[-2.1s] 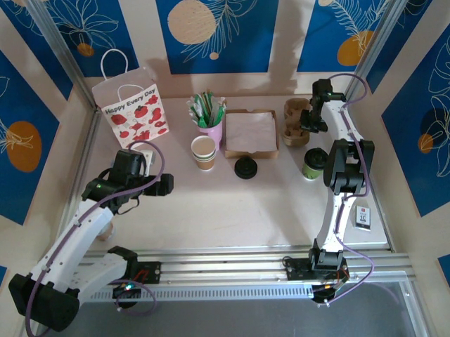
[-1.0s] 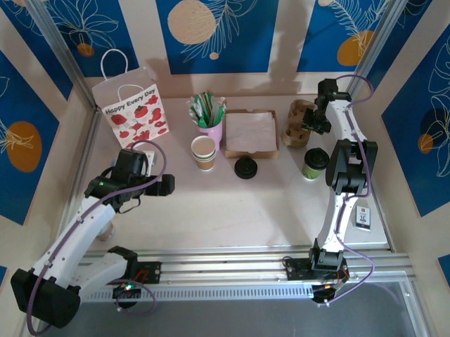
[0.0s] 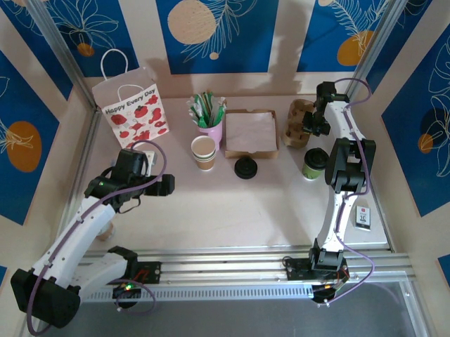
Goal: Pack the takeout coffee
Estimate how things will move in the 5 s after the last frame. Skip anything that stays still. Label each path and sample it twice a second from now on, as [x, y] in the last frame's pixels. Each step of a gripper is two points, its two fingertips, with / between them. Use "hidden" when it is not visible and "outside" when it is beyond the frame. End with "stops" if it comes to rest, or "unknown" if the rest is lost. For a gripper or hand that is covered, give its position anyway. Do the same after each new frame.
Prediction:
brown pulp cup carrier: [299, 122] [298, 122] [298, 121] [301, 119] [305, 117] [308, 114] [283, 110] [258, 163] [264, 204] stops
stack of pulp cup carriers: [298, 125] [298, 125] [297, 124] [301, 125] [304, 126] [308, 126] stops
robot's left gripper: [144, 181]/[170, 182] [144, 181]/[170, 182] [144, 181]/[170, 182] [144, 181]/[170, 182] [144, 181]/[170, 182] [144, 181]/[170, 183] [141, 178]/[167, 180] [132, 171]/[160, 169] [127, 163]/[156, 160] [127, 159]/[155, 156] [115, 147]/[142, 137]
robot's right gripper: [308, 133]/[310, 133] [309, 132]/[309, 132] [308, 128]/[308, 128] [310, 127]/[310, 127] [311, 127]/[311, 127] [313, 117]/[313, 117] [304, 97]/[304, 97] [270, 170]/[270, 170] [273, 218]/[273, 218] [253, 206]/[266, 215] [258, 191]/[279, 194]

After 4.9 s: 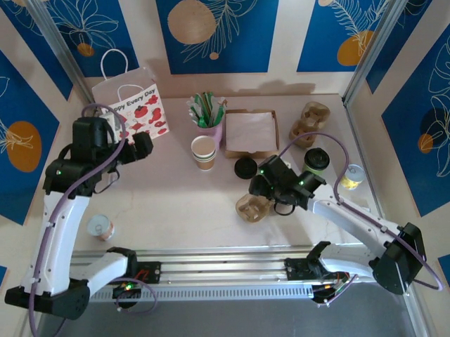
white paper bag with red print: [131, 109] [131, 109] [131, 109] [131, 109] [131, 109] [131, 109] [130, 110] [137, 114] [160, 162] [174, 182] [185, 192]
robot's left gripper: [118, 149]/[146, 141] [103, 134]/[124, 115] [86, 112]/[105, 92] [78, 101]/[94, 86] [93, 102]/[106, 94] [98, 104]/[100, 102] [95, 91]/[95, 91] [91, 97]/[92, 96] [123, 147]/[123, 147] [145, 172]/[145, 172] [154, 182]/[154, 182]
robot's right gripper: [255, 187]/[276, 192] [259, 201]/[280, 198] [255, 201]/[274, 195] [250, 204]/[269, 196] [249, 207]/[268, 198] [250, 206]/[269, 197] [252, 204]/[271, 195] [259, 197]/[280, 191] [255, 198]/[275, 193] [256, 200]/[274, 195] [257, 203]/[272, 198]

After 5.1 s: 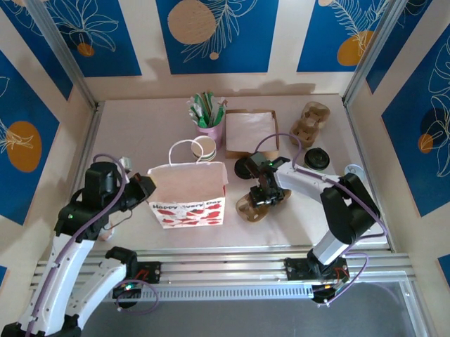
brown pulp cup carrier: [263, 202] [264, 201] [268, 190] [261, 165] [221, 163] [191, 165] [188, 170] [187, 176] [187, 181] [187, 184] [189, 188]
robot's left gripper: [155, 184]/[156, 183] [149, 181]/[162, 173] [127, 166]/[147, 162] [115, 169]/[138, 166] [102, 177]/[126, 172] [98, 178]/[123, 172] stops
robot's right gripper: [258, 203]/[271, 199] [261, 202]/[269, 200] [266, 193]/[273, 192] [262, 169]/[268, 168] [217, 164]/[223, 162] [195, 165]/[201, 164] [190, 172]/[197, 171] [187, 177]/[194, 176] [189, 182]/[195, 182] [191, 186]/[197, 185] [191, 189]/[197, 189]

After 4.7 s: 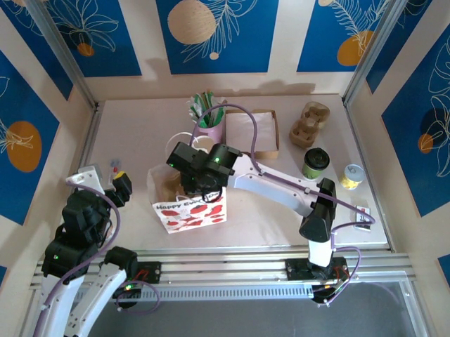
brown pulp cup carrier: [188, 185] [189, 190] [190, 195] [191, 198] [192, 201] [192, 201] [192, 201] [192, 201] [194, 200] [197, 200] [199, 198]
white paper bag with red print: [188, 193] [188, 193] [188, 194] [189, 194] [189, 193] [190, 193] [190, 193] [190, 193] [192, 192] [195, 190] [197, 187]
robot's left gripper: [97, 178]/[122, 173] [97, 178]/[122, 173] [97, 178]/[122, 172] [97, 178]/[122, 172] [97, 178]/[122, 172] [108, 175]/[134, 172] [129, 178]/[151, 177] [143, 184]/[157, 183] [155, 179]/[160, 179] [162, 173]/[166, 173] [164, 168]/[168, 168]
robot's right gripper: [191, 187]/[197, 186] [191, 190]/[198, 190] [192, 196]/[198, 195] [192, 197]/[200, 195] [183, 194]/[201, 189] [178, 182]/[200, 174] [226, 164]/[251, 159] [280, 153]/[305, 159] [303, 153]/[327, 166] [308, 155]/[331, 170] [307, 155]/[330, 167]

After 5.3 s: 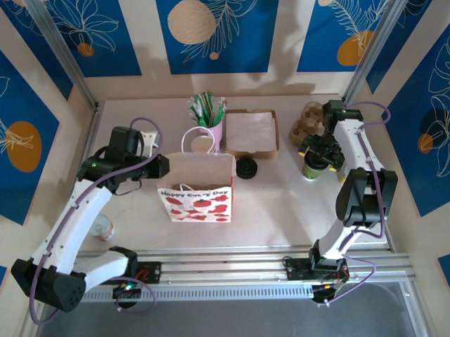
green coffee cup with black lid: [315, 164] [315, 164] [315, 164] [315, 164] [314, 164] [299, 153] [269, 148] [231, 159] [213, 162] [214, 166] [213, 172]
robot's left gripper: [165, 166]/[169, 166] [165, 165]/[169, 165] [165, 166]/[169, 166] [165, 166]/[169, 166] [163, 166]/[170, 166] [159, 160]/[171, 161] [139, 153]/[155, 154] [132, 159]/[149, 159] stops
robot's right gripper: [306, 156]/[329, 167] [304, 157]/[328, 168] [303, 158]/[327, 168] [304, 160]/[327, 169] [305, 159]/[325, 167] [290, 155]/[313, 159] [267, 155]/[292, 152] [227, 168]/[251, 156] [204, 168]/[226, 155] [209, 173]/[230, 160] [207, 177]/[226, 164]

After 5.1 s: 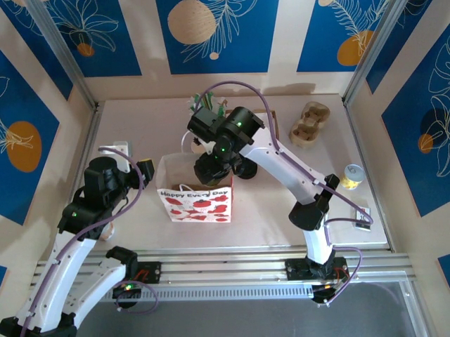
green coffee cup with black lid: [212, 173] [211, 177] [209, 179] [209, 181] [208, 182] [206, 184] [206, 185] [207, 188] [209, 194] [211, 195] [214, 194]
robot's right gripper: [207, 177]/[227, 164] [207, 181]/[226, 168] [205, 185]/[223, 169] [206, 187]/[223, 171] [206, 187]/[223, 171] [204, 190]/[220, 175] [205, 192]/[221, 176] [206, 191]/[221, 175] [207, 198]/[221, 181] [208, 202]/[221, 185] [213, 202]/[226, 184]

